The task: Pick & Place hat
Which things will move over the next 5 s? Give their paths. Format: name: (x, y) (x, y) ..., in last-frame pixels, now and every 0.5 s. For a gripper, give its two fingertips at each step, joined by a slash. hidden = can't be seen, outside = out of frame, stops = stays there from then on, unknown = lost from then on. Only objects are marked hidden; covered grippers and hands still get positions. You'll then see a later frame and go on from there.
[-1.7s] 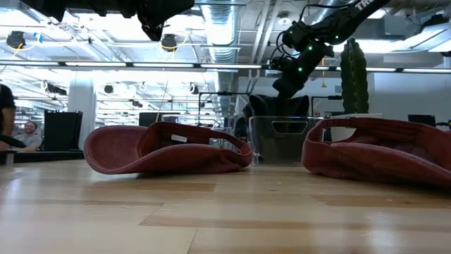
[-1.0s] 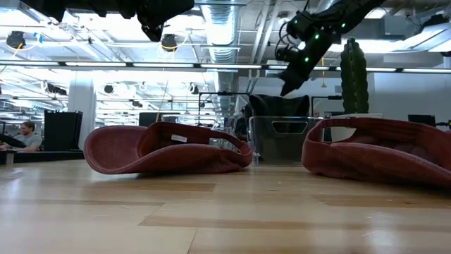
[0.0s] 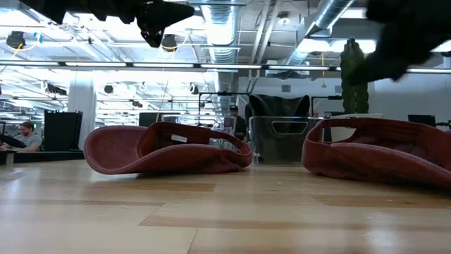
red baseball cap: (389, 152) (389, 152) (389, 152) (389, 152) (389, 152) (383, 150) (377, 148) (319, 64) (292, 86) (265, 68) (243, 55)
robot's left gripper: (193, 11)/outside (197, 2)/outside (203, 6)/outside (201, 2)/outside (201, 1)/outside (201, 1)/outside (201, 1)/outside (201, 1)/outside (202, 12)/(202, 0) (199, 27)/(202, 19) (214, 43)/(223, 42)
robot's right gripper: (344, 84)/(344, 84) (444, 84)/(444, 84) outside outside outside outside (439, 159)/(439, 159) (369, 68)/(369, 68) (342, 82)/(342, 82) (318, 50)/(318, 50) (292, 59)/(292, 59)

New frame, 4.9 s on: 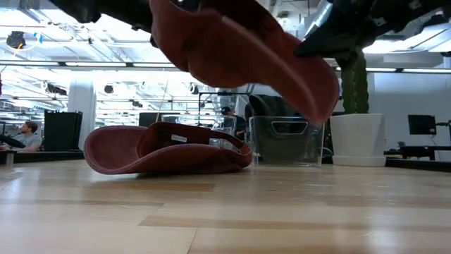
red baseball cap: (243, 53) (242, 62) (240, 72) (238, 80) (236, 72) (233, 50) (222, 35) (213, 39) (216, 47) (222, 50) (225, 50)
robot's left gripper: (210, 43)/(219, 41) (206, 50)/(216, 53) (212, 40)/(219, 44) (199, 29)/(205, 35) (173, 9)/(179, 16) (174, 17)/(179, 23) (200, 28)/(206, 29) (202, 36)/(209, 37) (194, 44)/(201, 45) (188, 7)/(195, 8) (214, 14)/(219, 14)
robot's right gripper: (295, 54)/(295, 54) (287, 59)/(287, 59) (277, 76)/(278, 76) (274, 82)/(274, 82) (275, 73)/(275, 73) (285, 33)/(285, 33) (270, 40)/(271, 40) (251, 42)/(251, 42) (245, 51)/(245, 51) (256, 56)/(256, 56) (256, 55)/(256, 55)

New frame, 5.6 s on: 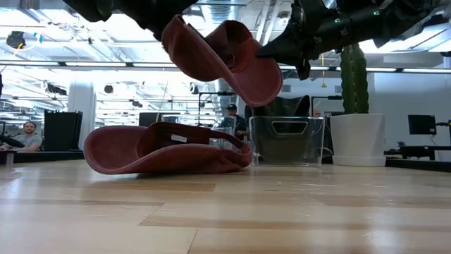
red baseball cap: (223, 56) (223, 52) (223, 50) (220, 48) (220, 50) (224, 52) (236, 56) (239, 52) (239, 46) (239, 40) (234, 35)
robot's left gripper: (193, 40)/(198, 46) (191, 32)/(197, 36) (196, 29)/(202, 32) (204, 14)/(210, 15) outside outside (180, 23)/(182, 14) (182, 25)/(183, 15) (182, 26)/(183, 17) (180, 23)/(180, 13) (177, 43)/(177, 35)
robot's right gripper: (256, 55)/(256, 55) (257, 53)/(257, 53) (257, 53)/(257, 53) (257, 53)/(257, 54) (257, 56)/(257, 56) (262, 53)/(262, 53) (275, 47)/(275, 47) (280, 41)/(280, 41) (284, 36)/(284, 36) (283, 32)/(283, 32) (277, 25)/(277, 25)

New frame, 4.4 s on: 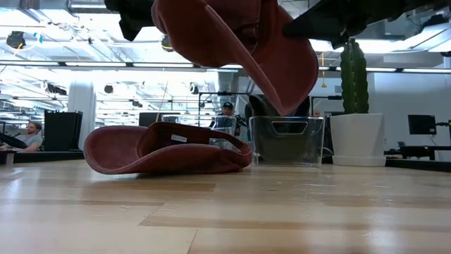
red baseball cap: (240, 41) (235, 36) (233, 35) (229, 55) (213, 83) (200, 54) (190, 50) (191, 68) (194, 90) (197, 109) (201, 119)
robot's left gripper: (180, 23)/(180, 13) (177, 35)/(177, 26) (187, 36)/(188, 30) (192, 21)/(192, 20) (192, 20)/(192, 20) outside outside (188, 4)/(188, 3) (194, 56)/(194, 55) (194, 70)/(194, 70) (201, 85)/(201, 85)
robot's right gripper: (285, 32)/(285, 32) (278, 25)/(278, 25) (277, 28)/(277, 28) (275, 31)/(275, 33) (275, 37)/(276, 43) (282, 31)/(282, 37) (304, 22)/(304, 28) (289, 50)/(291, 51) (284, 85)/(288, 83) (287, 85)/(292, 83) (288, 88)/(293, 85)

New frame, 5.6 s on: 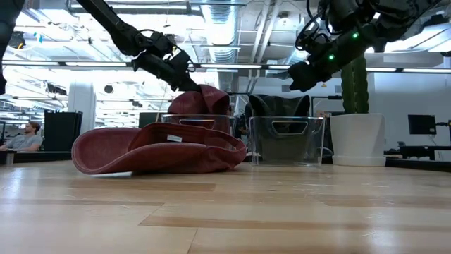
robot's left gripper: (201, 92)/(201, 91) (197, 93)/(199, 94) (199, 96)/(201, 98) (194, 95)/(196, 99) (197, 95)/(198, 98) (192, 82)/(194, 86) (194, 65)/(197, 67) (200, 57)/(202, 53) (172, 67)/(173, 59) (152, 84)/(154, 79) (138, 113)/(142, 111)
robot's right gripper: (289, 88)/(294, 86) (287, 89)/(292, 86) (287, 89)/(292, 87) (288, 91)/(293, 89) (289, 94)/(294, 91) (291, 96)/(295, 93) (289, 96)/(293, 94) (273, 80)/(276, 81) (285, 58)/(284, 62) (306, 41)/(300, 47) (306, 42)/(301, 48)

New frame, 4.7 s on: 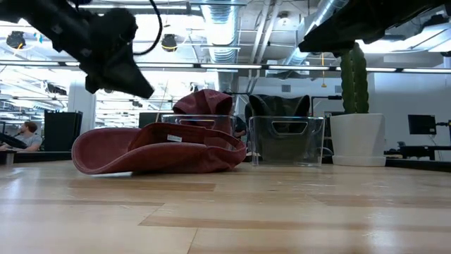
red baseball cap with white tag: (159, 150) (159, 150) (159, 150) (159, 150) (159, 150) (157, 151) (162, 150) (192, 93) (222, 37) (225, 20) (229, 4)
robot's left gripper: (150, 96)/(153, 93) (133, 120)/(137, 117) (132, 124)/(136, 122) (127, 130)/(131, 129) (125, 134)/(129, 131) (121, 146)/(124, 145) (129, 141)/(130, 140) (151, 87)/(150, 86) (171, 43)/(171, 42) (192, 31)/(193, 30) (192, 10)/(192, 10)
robot's right gripper: (305, 42)/(300, 48) (306, 42)/(301, 49) (306, 42)/(301, 49) (306, 42)/(301, 49) (306, 42)/(301, 49) (306, 42)/(301, 49) (306, 42)/(301, 49) (297, 41)/(295, 47) (305, 54)/(312, 55) (314, 57)/(322, 56) (317, 63)/(324, 61)

